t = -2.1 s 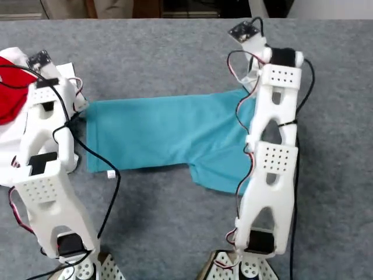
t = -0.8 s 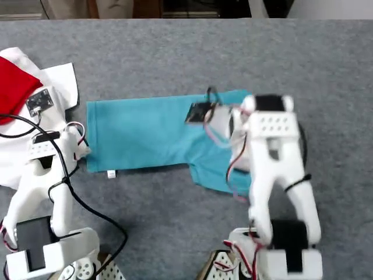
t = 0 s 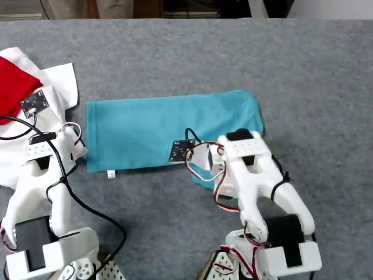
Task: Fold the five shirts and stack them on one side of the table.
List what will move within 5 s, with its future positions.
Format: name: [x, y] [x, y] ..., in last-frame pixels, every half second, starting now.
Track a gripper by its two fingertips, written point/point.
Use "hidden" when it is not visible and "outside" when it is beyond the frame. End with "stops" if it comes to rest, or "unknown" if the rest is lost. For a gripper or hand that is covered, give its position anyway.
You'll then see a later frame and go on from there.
teal shirt: [180, 136] [180, 136] [179, 138] [173, 130] [169, 127] stops
left gripper: [78, 160]/[72, 161] [78, 160]/[72, 161] [78, 160]/[72, 161] [78, 160]/[72, 161] [78, 160]/[72, 161] [78, 160]/[72, 161] [77, 156]/[70, 158] [83, 147]/[73, 149] [94, 136]/[80, 139] [98, 131]/[83, 135] [105, 129]/[88, 133]
right gripper: [233, 197]/[238, 184] [231, 192]/[234, 187] [229, 191]/[233, 187] [226, 150]/[230, 146] [215, 121]/[219, 117] [218, 113]/[224, 103] [244, 119]/[253, 110] [264, 127]/[276, 121] [272, 130]/[284, 126] [274, 131]/[287, 128] [274, 131]/[287, 128]

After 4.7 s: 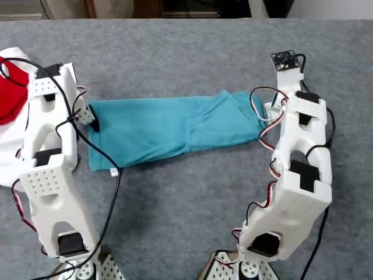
teal shirt: [171, 127] [171, 127] [171, 127] [171, 127] [170, 127] [183, 125] [197, 122] [207, 121] [206, 122] [209, 118] [208, 123]
left gripper: [98, 131]/[82, 135] [110, 128]/[91, 132] [106, 130]/[91, 133] [101, 132]/[91, 133] [97, 134]/[91, 134] [136, 127]/[130, 127] [175, 120]/[170, 120] [210, 114]/[204, 114] [226, 117]/[221, 117] [241, 119]/[235, 119] [245, 114]/[230, 116]
right gripper: [274, 131]/[287, 128] [274, 131]/[287, 128] [275, 130]/[287, 128] [275, 130]/[287, 128] [275, 130]/[287, 128] [286, 129]/[298, 128] [297, 128]/[309, 129] [305, 127]/[318, 129] stops

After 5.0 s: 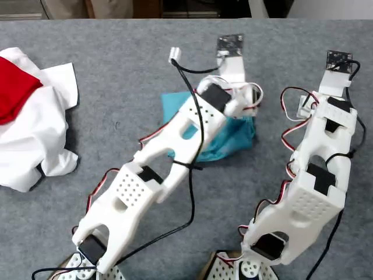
left gripper: [245, 114]/[230, 116] [170, 98]/[157, 103] [145, 98]/[130, 101] [127, 113]/[113, 114] [121, 126]/[108, 127] [121, 132]/[110, 134] [121, 139]/[112, 140] stops
right gripper: [305, 127]/[318, 129] [293, 125]/[306, 127] [259, 129]/[271, 124] [249, 135]/[261, 129] [249, 131]/[259, 126] [250, 120]/[259, 116] [251, 108]/[258, 105] [249, 104]/[255, 101] [257, 97]/[266, 95] [268, 106]/[280, 104] [267, 138]/[281, 135]

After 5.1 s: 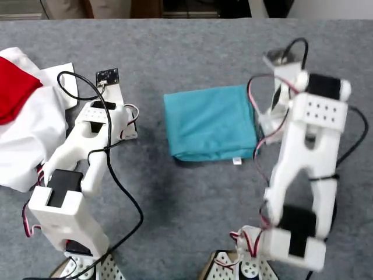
teal shirt: [210, 124] [210, 124] [210, 124] [208, 123] [207, 121] [224, 122] [269, 126] [288, 131] [298, 129] [304, 131] [308, 136]
left gripper: [121, 140]/[112, 141] [121, 140]/[112, 141] [121, 140]/[112, 141] [121, 140]/[112, 141] [121, 140]/[112, 141] [121, 140]/[112, 141] [121, 140]/[112, 141] [121, 140]/[112, 141] [121, 140]/[112, 141] [118, 139]/[109, 140] [114, 137]/[104, 139]
right gripper: [267, 144]/[281, 142] [245, 150]/[262, 155] [237, 141]/[252, 152] [236, 140]/[248, 148] [236, 139]/[243, 145] [254, 138]/[258, 142] [298, 135]/[302, 140] [317, 140]/[320, 145] [327, 136]/[330, 142] [331, 136]/[336, 143] [333, 137]/[340, 145]

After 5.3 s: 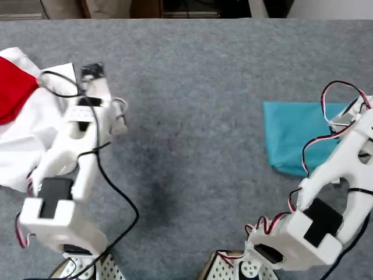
red shirt: [13, 89] [12, 90] [11, 90] [8, 85] [32, 78] [80, 98] [113, 117] [124, 123] [119, 127] stops
left gripper: [111, 136]/[101, 138] outside outside outside [38, 61]/[33, 63] [100, 110]/[94, 110] [153, 150]/[138, 146] [121, 107]/[92, 118] [99, 129]/[83, 134] [83, 145]/[69, 146] [56, 155]/[45, 159]
right gripper: [335, 137]/[343, 146] [313, 139]/[322, 146] [295, 141]/[304, 147] [287, 147]/[297, 153] [288, 141]/[297, 146] [274, 129]/[285, 132] [251, 124]/[264, 124] [207, 125]/[221, 121] [161, 142]/[175, 134] [156, 138]/[169, 130] [149, 141]/[156, 136]

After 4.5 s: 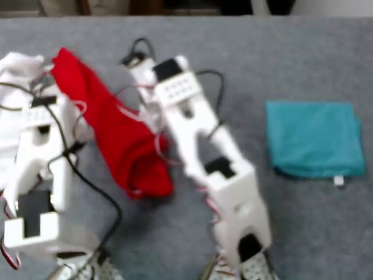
red shirt: [118, 129] [117, 128] [137, 116] [170, 116] [171, 125] [167, 125] [166, 125] [164, 126] [161, 128] [156, 132] [153, 141]
left gripper: [83, 145]/[69, 146] [56, 155]/[45, 159] [44, 164]/[34, 169] [46, 170]/[36, 175] [66, 157]/[55, 161] [93, 116]/[80, 120] [111, 107]/[98, 111] [111, 112]/[103, 114] [100, 130]/[95, 131] [92, 152]/[87, 154] [92, 185]/[86, 186]
right gripper: [156, 138]/[169, 130] [149, 141]/[156, 136] [168, 126]/[173, 123] [206, 121]/[211, 117] [215, 139]/[220, 134] [210, 147]/[219, 141] [210, 149]/[220, 142] [211, 149]/[221, 142] [213, 148]/[224, 141] stops

